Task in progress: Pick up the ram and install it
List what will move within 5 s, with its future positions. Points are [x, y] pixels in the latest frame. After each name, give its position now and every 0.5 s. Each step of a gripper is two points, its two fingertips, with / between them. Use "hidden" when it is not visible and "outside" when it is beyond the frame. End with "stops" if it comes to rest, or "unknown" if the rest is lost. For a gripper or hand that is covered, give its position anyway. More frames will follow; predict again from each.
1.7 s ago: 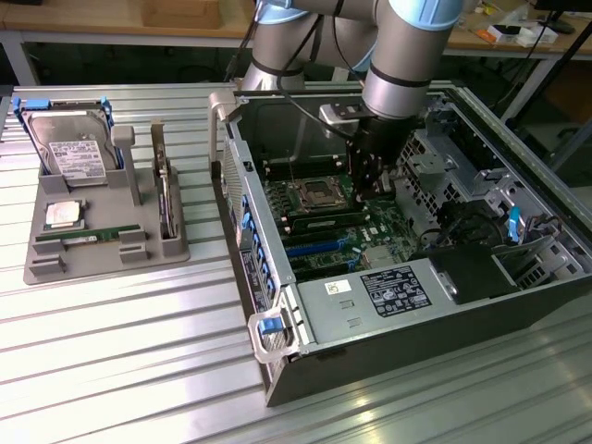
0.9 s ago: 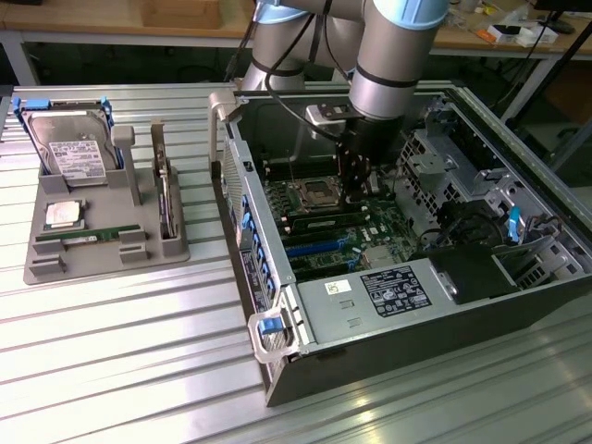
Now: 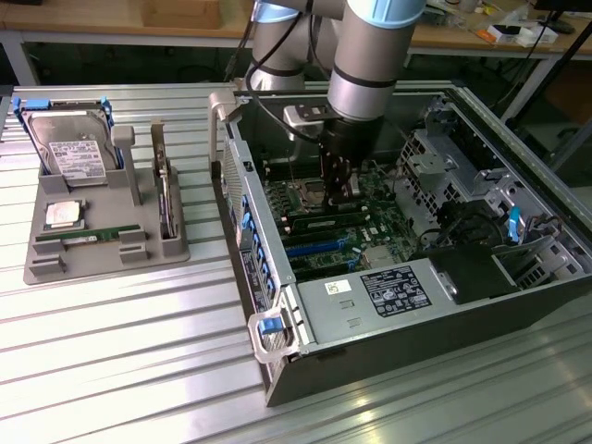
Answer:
gripper: [330, 210]/[330, 210] [322, 211]/[323, 211] [313, 212]/[313, 212] [313, 212]/[313, 213] [312, 215]/[312, 215] [312, 216]/[312, 216] [311, 217]/[312, 218] [311, 219]/[311, 220] [312, 215]/[312, 216] [313, 213]/[313, 213] [314, 211]/[314, 211]

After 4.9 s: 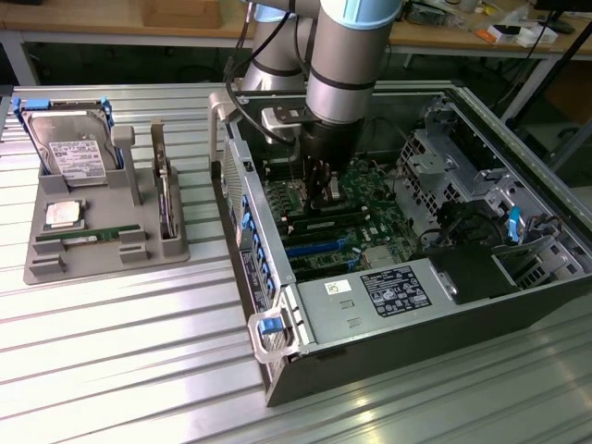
gripper: [313, 212]/[313, 213] [315, 207]/[315, 207] [320, 191]/[320, 191] [320, 190]/[320, 190] [320, 189]/[320, 190] [324, 177]/[324, 178] [324, 176]/[325, 176] [324, 176]/[324, 176] [323, 176]/[323, 177] [324, 176]/[324, 177] [344, 174]/[344, 174]

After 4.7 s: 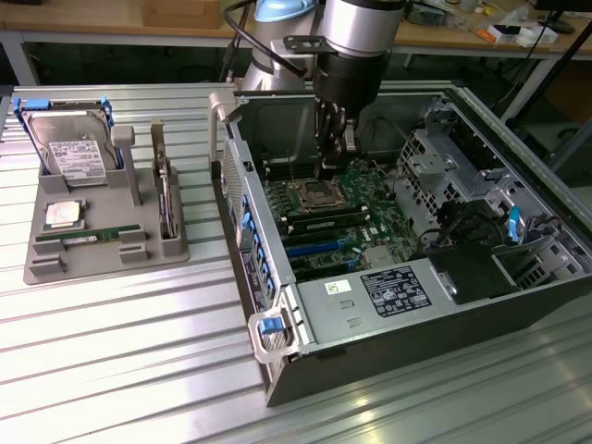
gripper: [326, 176]/[326, 176] [359, 172]/[360, 173] [367, 172]/[367, 172] [367, 172]/[367, 172] [367, 172]/[367, 172] [367, 172]/[367, 172] [365, 172]/[365, 172] [364, 172]/[364, 173] [362, 173]/[362, 173] stops

